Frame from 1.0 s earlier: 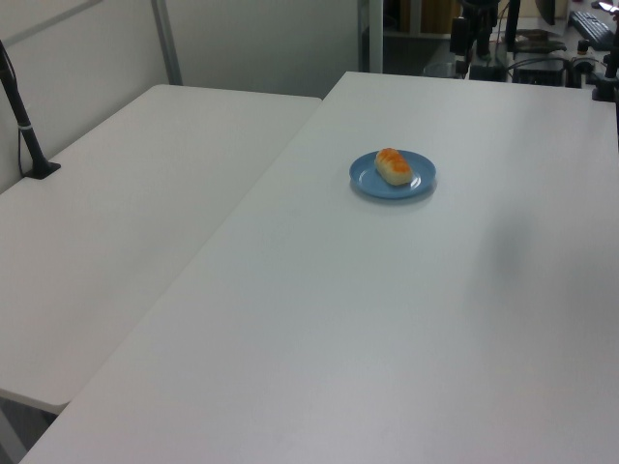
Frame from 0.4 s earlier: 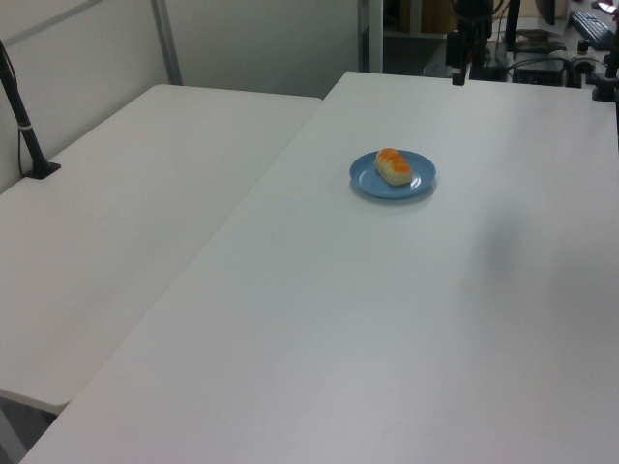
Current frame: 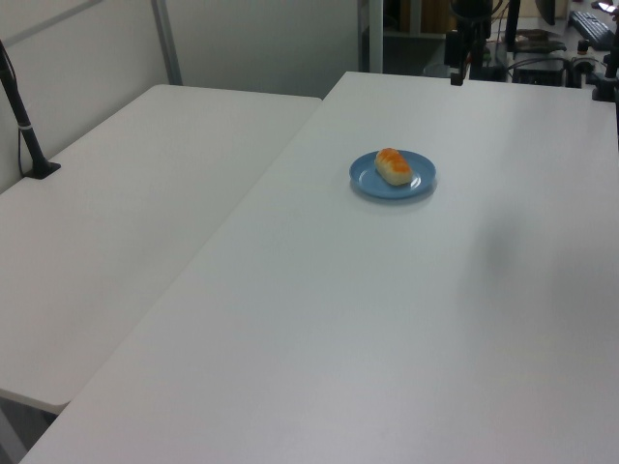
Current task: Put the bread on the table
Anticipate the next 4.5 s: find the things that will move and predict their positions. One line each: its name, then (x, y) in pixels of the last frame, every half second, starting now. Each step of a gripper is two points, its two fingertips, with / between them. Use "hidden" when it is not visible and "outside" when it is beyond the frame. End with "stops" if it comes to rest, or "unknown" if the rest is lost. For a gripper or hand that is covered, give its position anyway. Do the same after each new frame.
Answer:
orange-topped bread roll: (394, 166) (394, 166) (394, 166) (394, 166) (392, 167) (389, 162) (406, 134) (435, 117) (427, 132) (427, 132)
gripper: (477, 67)/(458, 85) (436, 89)/(409, 102) (417, 136)/(389, 148) (412, 152)/(387, 163) (399, 161)/(385, 166) (392, 158)/(385, 160) (409, 130)/(404, 133) (440, 111)/(436, 115) (430, 125)/(422, 135) (438, 80)/(419, 95)

